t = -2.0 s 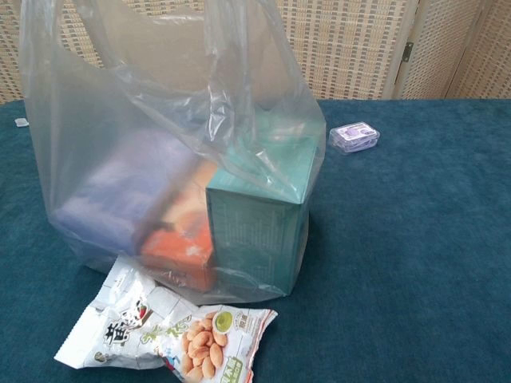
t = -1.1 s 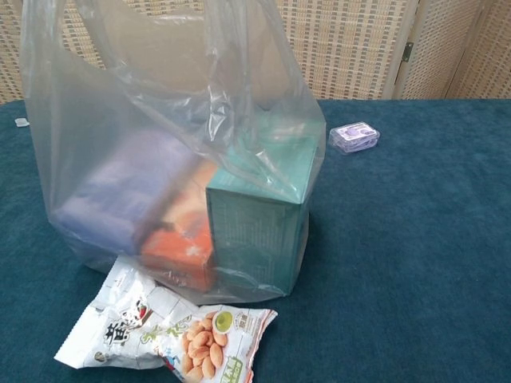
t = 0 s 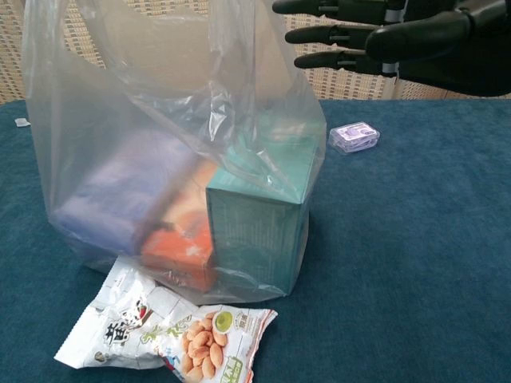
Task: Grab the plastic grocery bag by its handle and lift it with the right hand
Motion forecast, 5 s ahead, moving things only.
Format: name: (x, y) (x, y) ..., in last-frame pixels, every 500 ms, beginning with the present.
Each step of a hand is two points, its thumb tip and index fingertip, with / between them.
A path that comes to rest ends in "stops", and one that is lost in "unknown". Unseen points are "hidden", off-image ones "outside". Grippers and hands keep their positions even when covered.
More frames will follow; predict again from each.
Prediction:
right robot hand: (368, 45)/(287, 0) (267, 45)/(223, 0) (217, 37)/(192, 0) (203, 36)/(176, 0) (210, 36)/(178, 0) (226, 45)/(188, 3) (229, 50)/(192, 8) (233, 52)/(196, 10) (234, 52)/(196, 11) (231, 53)/(195, 12) (228, 43)/(192, 4)

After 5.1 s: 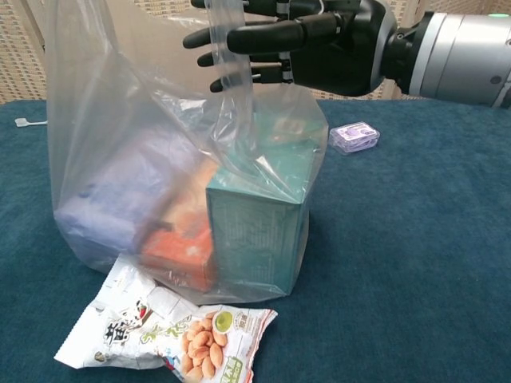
right robot hand: (228, 41)/(192, 2) (180, 30)/(152, 0) (119, 21)/(111, 0) (126, 3)/(114, 0) (78, 13)/(83, 0) (58, 10)/(63, 0) (47, 9)/(53, 0) (41, 3)/(44, 0) (36, 5)/(34, 0) (35, 7)/(31, 0) (50, 3)/(44, 0)

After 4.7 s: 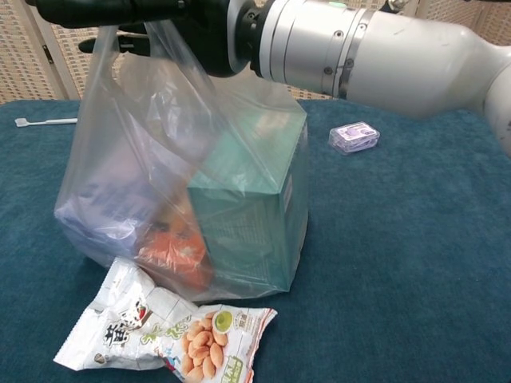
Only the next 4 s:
clear plastic grocery bag with boxes: (183, 152) (183, 150) (183, 149) (184, 148) (192, 145) (203, 142) (203, 133) (181, 111) (156, 91)
right robot hand: (37, 8)/(32, 0) (58, 0)/(53, 0) (74, 0)/(68, 0) (93, 0)/(87, 0) (125, 0)/(119, 0) (142, 0)/(137, 0) outside outside outside

